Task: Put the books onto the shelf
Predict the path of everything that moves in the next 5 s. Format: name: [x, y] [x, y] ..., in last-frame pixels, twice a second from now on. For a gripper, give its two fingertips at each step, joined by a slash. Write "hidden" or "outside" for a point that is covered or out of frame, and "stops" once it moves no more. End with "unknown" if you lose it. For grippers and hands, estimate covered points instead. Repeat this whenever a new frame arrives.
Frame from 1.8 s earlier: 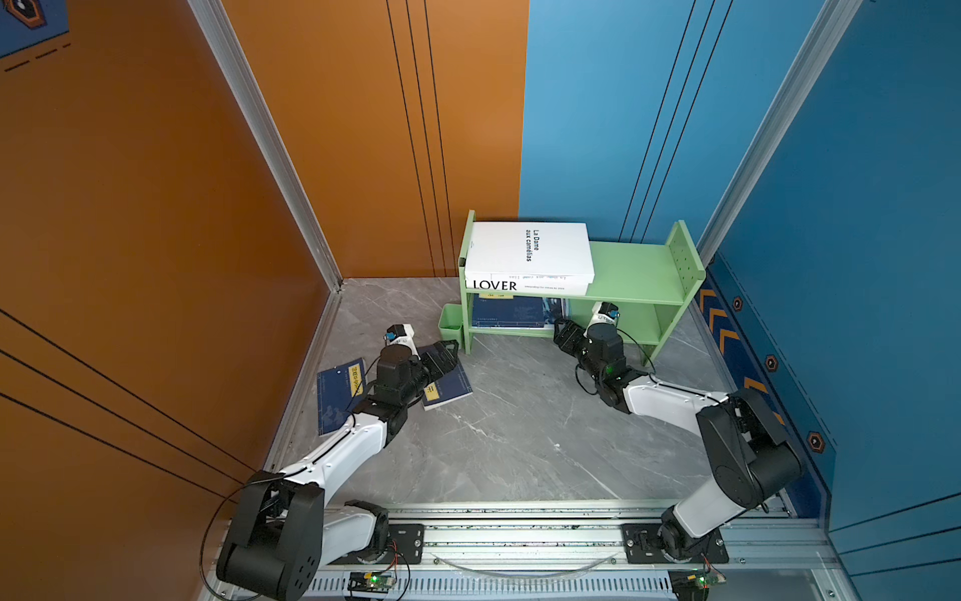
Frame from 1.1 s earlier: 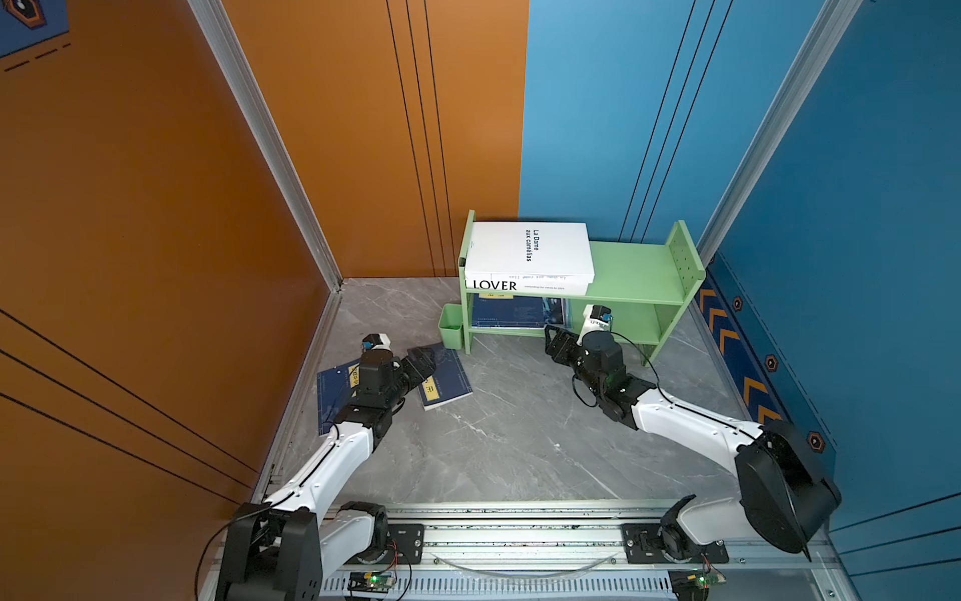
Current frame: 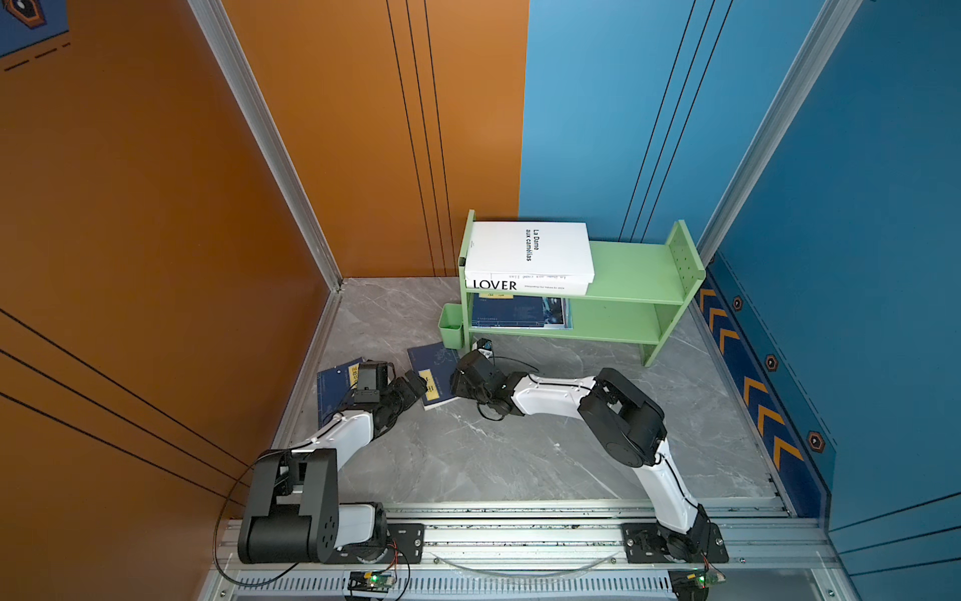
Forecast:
navy book with yellow label: [435, 374] [423, 367] [423, 367] [422, 367] [415, 371] [403, 377] [399, 376] [401, 372] stops
robot's left gripper: [401, 405]/[425, 382] [402, 401]/[424, 380] [389, 390]/[415, 369] [384, 375]/[412, 357] [386, 386]/[408, 369] [384, 406]/[406, 386] [389, 403]/[409, 382] [388, 403]/[409, 382] [388, 403]/[409, 380] [388, 398]/[409, 376] [387, 390]/[405, 369]
robot's right gripper: [451, 380]/[471, 384] [423, 390]/[440, 396] [429, 382]/[445, 390] [432, 372]/[453, 383] [421, 371]/[438, 381] [420, 373]/[431, 385] [405, 372]/[412, 385] [425, 369]/[437, 380] [425, 351]/[447, 356] [422, 362]/[442, 367] [419, 364]/[430, 375]

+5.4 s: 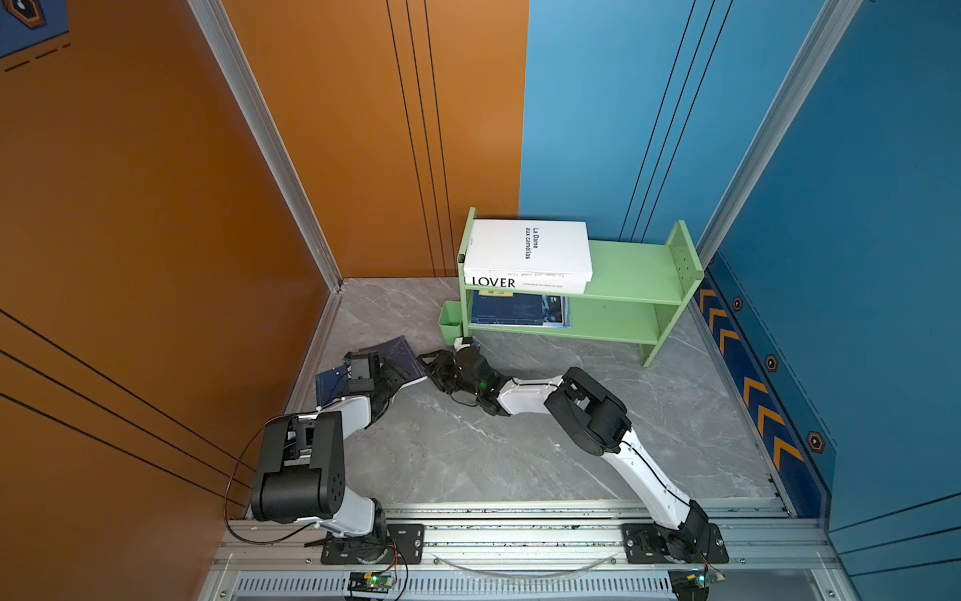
navy book with yellow label: [390, 367] [390, 365] [396, 364] [404, 365] [417, 371] [437, 383] [466, 377] [497, 359] [530, 316] [527, 304] [524, 292]
robot's left gripper: [386, 390]/[404, 369] [387, 393]/[405, 371] [388, 394]/[405, 373] [383, 402]/[403, 376] [381, 388]/[401, 362] [395, 378]/[410, 354] [410, 382]/[425, 357] [428, 368]/[435, 340] [475, 349]/[485, 337] [520, 323]/[526, 322] [529, 311]/[529, 311]
robot's right gripper: [417, 358]/[424, 370] [407, 363]/[412, 375] [409, 373]/[412, 380] [418, 380]/[419, 382] [427, 383]/[430, 383] [460, 398]/[463, 395] [470, 400]/[473, 397] [523, 385]/[526, 383] [555, 349]/[558, 348] [543, 338]/[544, 337] [554, 324]/[561, 325]

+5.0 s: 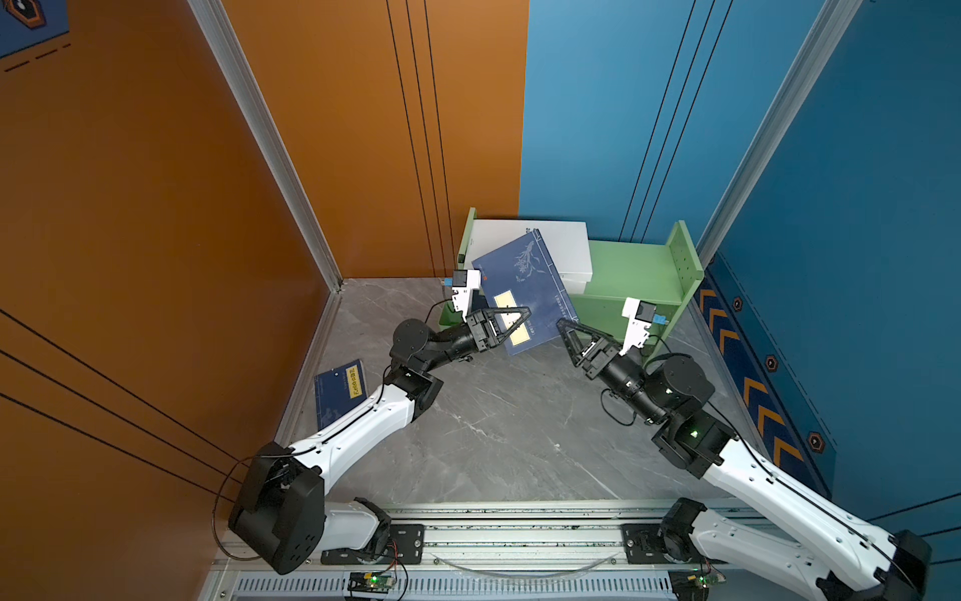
navy book with yellow label: [524, 291] [532, 336] [538, 388] [542, 384] [560, 338] [581, 313] [583, 315] [591, 314] [591, 315] [591, 315] [576, 326]
robot's left gripper: [528, 311]/[528, 311] [529, 362]/[530, 362] [532, 405]/[533, 405] [531, 398]/[534, 399] [486, 356]/[503, 349] [529, 355]/[541, 344] [547, 345]/[547, 335] [543, 344]/[542, 337] [556, 350]/[564, 341] [572, 333]/[572, 331] [554, 342]/[554, 341]
robot's right gripper: [559, 322]/[568, 323] [594, 312]/[604, 316] [565, 340]/[569, 342] [556, 349]/[557, 350] [591, 317]/[592, 318] [615, 302]/[615, 304] [617, 304]/[617, 306] [631, 303]/[630, 305] [621, 302]/[621, 304] [624, 299]/[623, 301] [619, 318]/[623, 326]

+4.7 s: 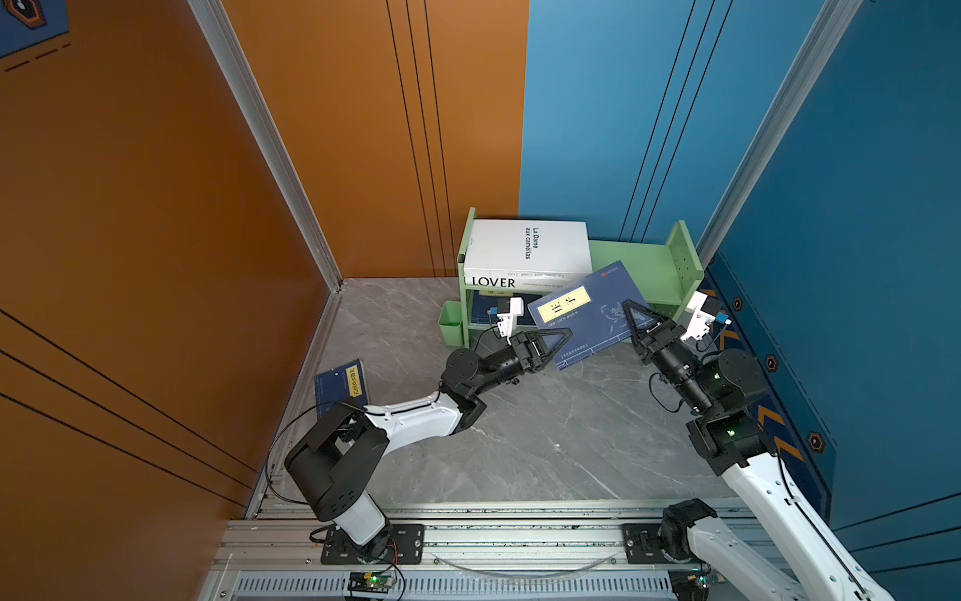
navy book with yellow label: [590, 314] [569, 332] [557, 349] [551, 372] [546, 367] [538, 336] [529, 313] [518, 307] [514, 306] stops
robot's left gripper: [570, 333]/[569, 332] [549, 347]/[549, 347] [533, 361]/[534, 360] [505, 360]/[513, 355] [432, 354]/[453, 345] [430, 367]/[450, 356] [433, 370]/[456, 357] stops
robot's right gripper: [625, 302]/[625, 306] [605, 330]/[608, 337] [589, 358]/[590, 361] [577, 374]/[578, 376] [574, 368]/[575, 370] [564, 341]/[564, 343] [553, 317]/[553, 318] [538, 310]/[538, 312] [528, 302]/[529, 304] [526, 302]/[527, 305] [528, 304]/[533, 310]

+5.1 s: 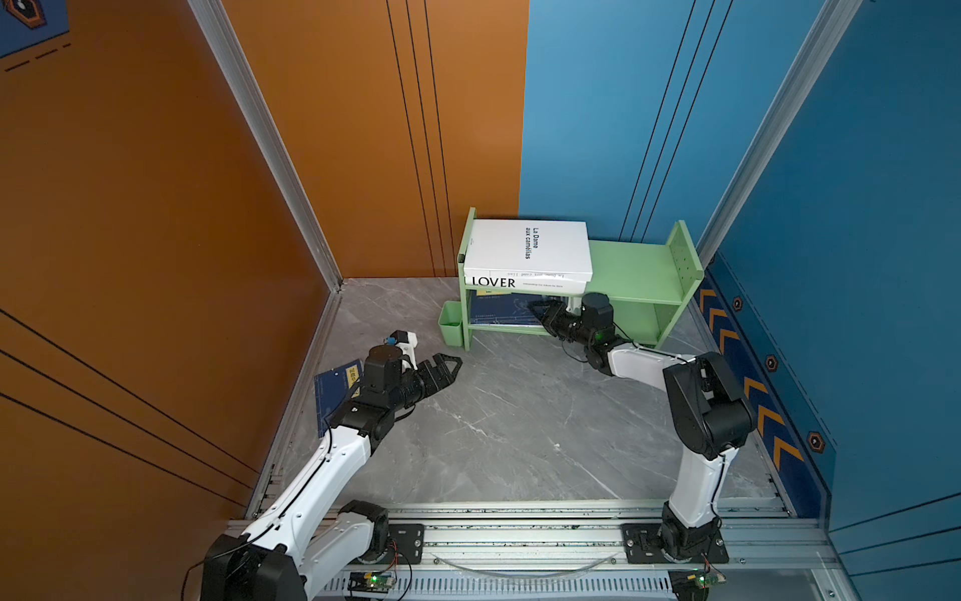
blue book with yellow label: [342, 395] [342, 395] [342, 395] [342, 395] [342, 395] [345, 395] [361, 383] [366, 380] stops
green shelf: [577, 287] [577, 287] [577, 287] [574, 297] [574, 299] [574, 306] [574, 314] [574, 316] [578, 307] [586, 296] [586, 296]
stack of white books: [529, 255] [529, 255] [529, 255] [525, 264] [524, 266] [524, 272] [524, 277] [524, 278] [529, 273] [535, 263] [535, 263]
robot's left gripper: [436, 375]/[460, 361] [437, 375]/[461, 362] [426, 379]/[454, 363] [341, 401]/[370, 371] [304, 431]/[326, 395] [309, 419]/[329, 385] [345, 401]/[369, 373] [344, 400]/[369, 372] [341, 402]/[365, 374] [336, 400]/[361, 372] [337, 378]/[363, 354]
robot's right gripper: [530, 305]/[535, 311] [538, 307]/[543, 312] [544, 310]/[553, 316] [536, 339]/[555, 346] [534, 345]/[553, 352] [535, 366]/[556, 371] [505, 393]/[532, 390] [492, 406]/[518, 401] [521, 387]/[546, 388] [543, 361]/[567, 364] [521, 373]/[552, 370]

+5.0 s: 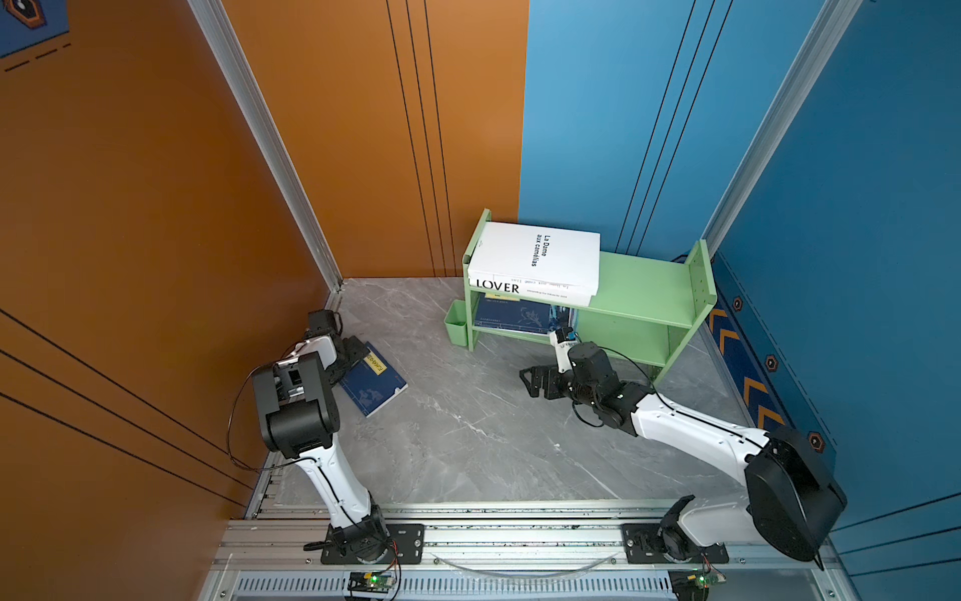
blue book with yellow label: [368, 379] [425, 380] [454, 391] [483, 402] [494, 398] [494, 399] [494, 399] [498, 390] [504, 367] [513, 350] [526, 338]
robot's left gripper: [337, 378]/[363, 354] [403, 369]/[430, 353] [453, 394]/[482, 383] [461, 400]/[488, 387] [472, 399]/[489, 384] [488, 402]/[496, 389] [488, 408]/[489, 406] [495, 389]/[497, 387] [496, 369]/[499, 367] [511, 353]/[513, 351] [527, 340]/[528, 339]
robot's right gripper: [521, 373]/[552, 370] [529, 381]/[562, 382] [502, 396]/[531, 398] [496, 403]/[509, 402] [505, 392]/[517, 393] [499, 392]/[511, 393] [504, 396]/[521, 398] [544, 355]/[569, 366] [576, 353]/[593, 369] [576, 353]/[586, 371] [558, 363]/[565, 378]

